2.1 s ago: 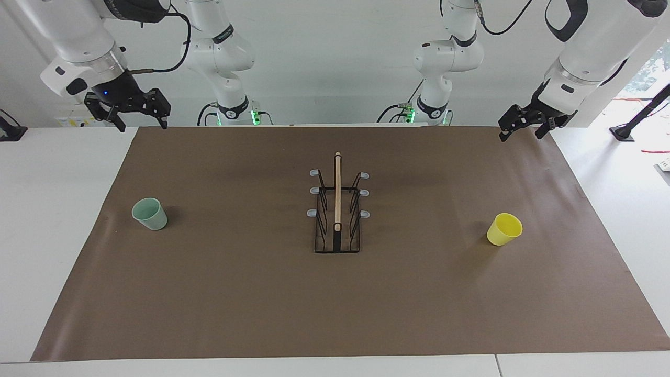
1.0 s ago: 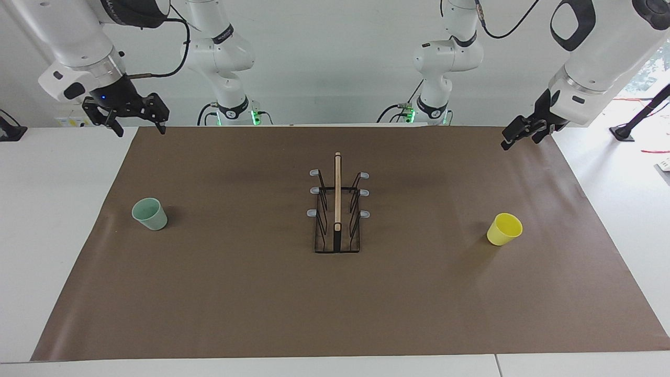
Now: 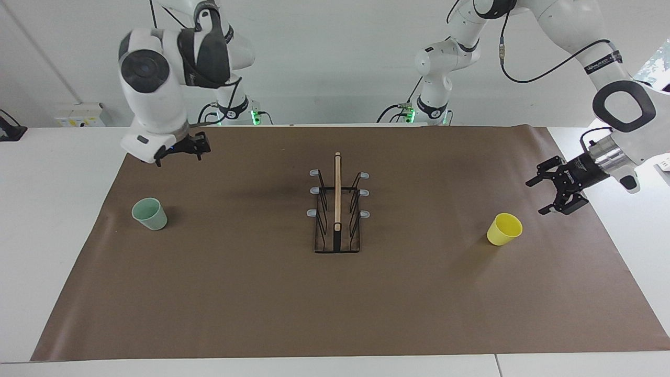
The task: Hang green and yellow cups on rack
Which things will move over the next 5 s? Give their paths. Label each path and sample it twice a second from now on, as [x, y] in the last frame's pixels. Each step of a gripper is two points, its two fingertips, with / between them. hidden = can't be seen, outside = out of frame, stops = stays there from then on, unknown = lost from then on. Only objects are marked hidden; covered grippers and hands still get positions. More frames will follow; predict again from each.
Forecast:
green cup: [150, 214] [150, 214] [150, 214] [150, 214] [150, 214] [150, 211] [150, 206] [153, 192] [157, 188] [155, 184] [154, 181]
yellow cup: [505, 228] [505, 228] [505, 229] [504, 230] [504, 231] [511, 225] [522, 212] [485, 187] [432, 170] [411, 170] [393, 174]
robot's left gripper: [542, 211]/[530, 185] [543, 234]/[522, 210] [524, 243]/[502, 220] [515, 247]/[492, 226] [511, 248]/[489, 229] [514, 248]/[497, 234] [531, 230]/[512, 215] [497, 205]/[486, 189] [443, 188]/[441, 173] [412, 179]/[416, 165] [398, 187]/[404, 174]
robot's right gripper: [159, 161]/[196, 156] [154, 201]/[187, 192] [174, 221]/[192, 203] [161, 229]/[170, 206] [156, 229]/[163, 207] [145, 229]/[151, 207] [144, 221]/[155, 206] [143, 200]/[163, 192] [149, 195]/[170, 186] [144, 192]/[165, 181] [149, 190]/[167, 175]

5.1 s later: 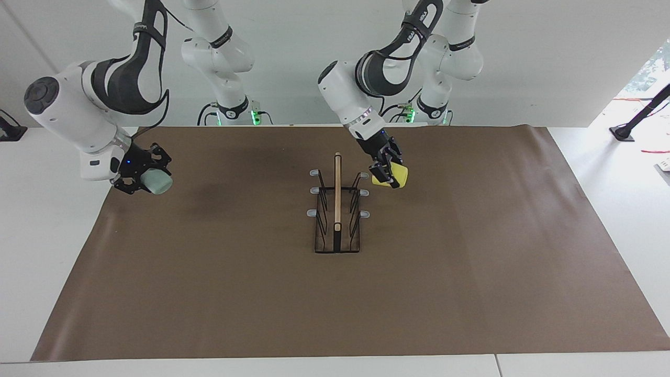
green cup: [154, 180] [190, 161] [210, 147] [251, 139] [285, 145] [303, 159] [313, 171] [315, 175] [317, 181] stops
yellow cup: [390, 175] [374, 169] [360, 167] [360, 181] stops
robot's left gripper: [396, 187]/[402, 174] [380, 180]/[387, 168] [367, 175]/[374, 164] [363, 169]/[373, 152] [404, 176]/[424, 156] [455, 177]/[483, 166] [498, 163]/[528, 157] [509, 145]/[541, 143] stops
robot's right gripper: [153, 188]/[171, 173] [193, 174]/[206, 153] [219, 164]/[226, 139] [268, 149]/[270, 123] [296, 159]/[300, 136] [318, 176]/[323, 156] [319, 184]/[325, 164] [322, 187]/[328, 169] [319, 191]/[327, 168] [306, 190]/[315, 162] [251, 197]/[264, 165]

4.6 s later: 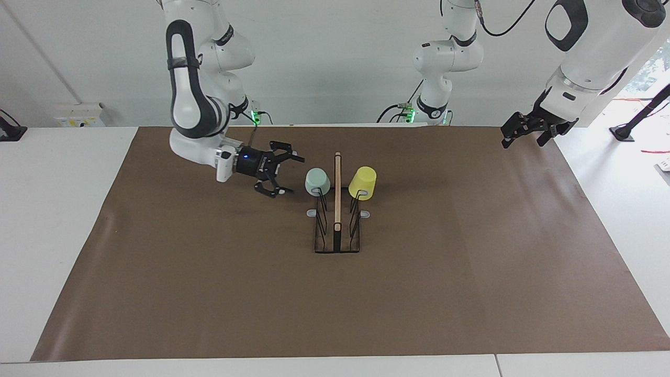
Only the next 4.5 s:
robot's right gripper: [294, 191]/[304, 162] [250, 198]/[264, 166] [191, 203]/[219, 181] [158, 175]/[193, 162] [136, 139]/[176, 134] [132, 139]/[170, 139] [132, 138]/[170, 139] [132, 132]/[169, 133] [110, 126]/[146, 130] [118, 132]/[156, 134]

